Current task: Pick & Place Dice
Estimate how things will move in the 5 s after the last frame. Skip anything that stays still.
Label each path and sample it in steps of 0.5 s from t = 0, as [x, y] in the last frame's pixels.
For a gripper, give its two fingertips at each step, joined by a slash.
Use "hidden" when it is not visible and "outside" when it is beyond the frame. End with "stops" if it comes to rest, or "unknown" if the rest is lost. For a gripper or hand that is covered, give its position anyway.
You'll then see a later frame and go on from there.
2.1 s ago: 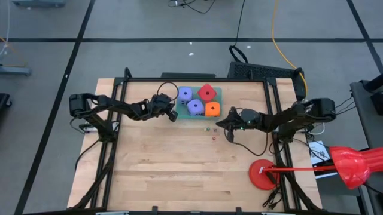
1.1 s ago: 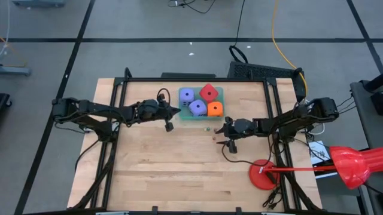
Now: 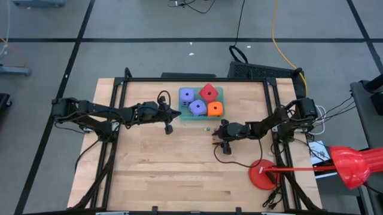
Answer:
small red die: [214, 138] [214, 138] [214, 132] [216, 116] hidden hidden hidden hidden hidden hidden hidden
robot's right gripper: [212, 143]/[211, 135] [212, 141]/[212, 137] [211, 138]/[211, 136] [214, 118]/[214, 116] [215, 99]/[216, 97] [212, 99]/[216, 93] [210, 106]/[212, 101] [213, 105]/[213, 105] [213, 104]/[213, 104] [215, 99]/[215, 99] [221, 102]/[221, 102]

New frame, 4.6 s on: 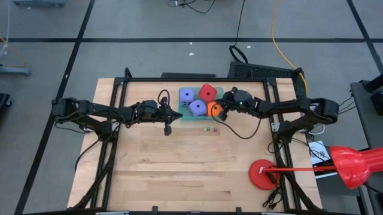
small purple die: [215, 130] [215, 130] [215, 130] [215, 130] [215, 130] [215, 130] [215, 130] [215, 130] [215, 129] [219, 127] [229, 121]
robot's right gripper: [214, 100]/[214, 100] [224, 105]/[224, 105] [231, 115]/[231, 115] [229, 120]/[229, 119] [220, 128]/[221, 122] [214, 134]/[215, 126] [213, 135]/[214, 127] [213, 133]/[213, 129] [215, 132]/[215, 130] [213, 128]/[213, 126] [222, 119]/[221, 117]

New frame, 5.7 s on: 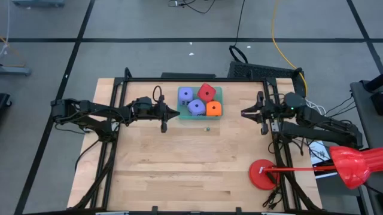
small purple die: [242, 113] [244, 113] [241, 114] [233, 114] [218, 110] [197, 109] hidden hidden hidden hidden hidden
robot's left gripper: [180, 113]/[180, 114] [180, 113]/[180, 114] [180, 113]/[180, 114] [181, 110]/[181, 112] [180, 107]/[180, 108] [179, 105]/[180, 106] [179, 105]/[180, 106] [179, 106]/[180, 107] [180, 107]/[180, 108] [183, 106]/[184, 108] [182, 105]/[183, 106]
robot's right gripper: [242, 114]/[241, 111] [245, 113]/[245, 111] [240, 116]/[240, 114] [235, 114]/[235, 112] [217, 111]/[217, 109] [195, 110]/[195, 108] [184, 112]/[184, 109] [183, 114]/[186, 103] [180, 117]/[181, 104] [179, 118]/[180, 106] [185, 112]/[186, 100]

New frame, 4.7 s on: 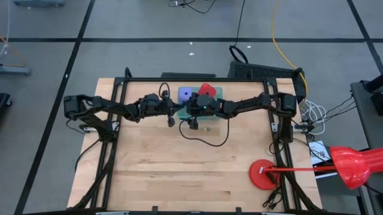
robot's left gripper: [183, 106]/[184, 107] [180, 108]/[180, 108] [181, 113]/[181, 113] [181, 111]/[181, 111] [186, 121]/[186, 121] [204, 128]/[205, 129] [207, 127]/[208, 131] [205, 127]/[205, 131] [203, 126]/[204, 132] [204, 127]/[204, 134] [206, 127]/[206, 135]
robot's right gripper: [179, 118]/[180, 106] [193, 105]/[194, 94] [227, 100]/[227, 99] [238, 106]/[238, 106] [240, 107]/[240, 107] [239, 109]/[239, 109] [239, 111]/[239, 111] stops

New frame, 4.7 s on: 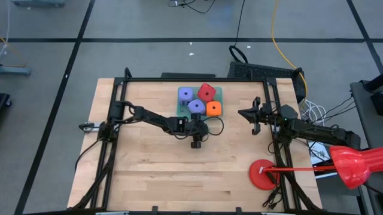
robot's left gripper: [205, 127]/[205, 135] [204, 127]/[204, 135] [202, 128]/[202, 136] [201, 131]/[201, 135] [199, 132]/[199, 134] [187, 115]/[188, 118] [166, 106]/[166, 108] [161, 104]/[162, 105] [183, 102]/[184, 103] [187, 109]/[187, 111] [184, 105]/[186, 114]

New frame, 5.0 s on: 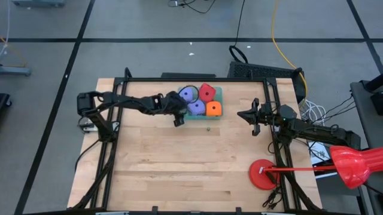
robot's left gripper: [184, 105]/[186, 114] [183, 102]/[184, 108] [165, 104]/[165, 104] [160, 109]/[160, 109] stops
robot's right gripper: [237, 114]/[237, 113] [237, 114]/[237, 114] [237, 114]/[237, 114] [237, 114]/[237, 114] [235, 116]/[235, 116] [226, 122]/[226, 122] [211, 133]/[211, 128] [205, 132]/[207, 126] stops

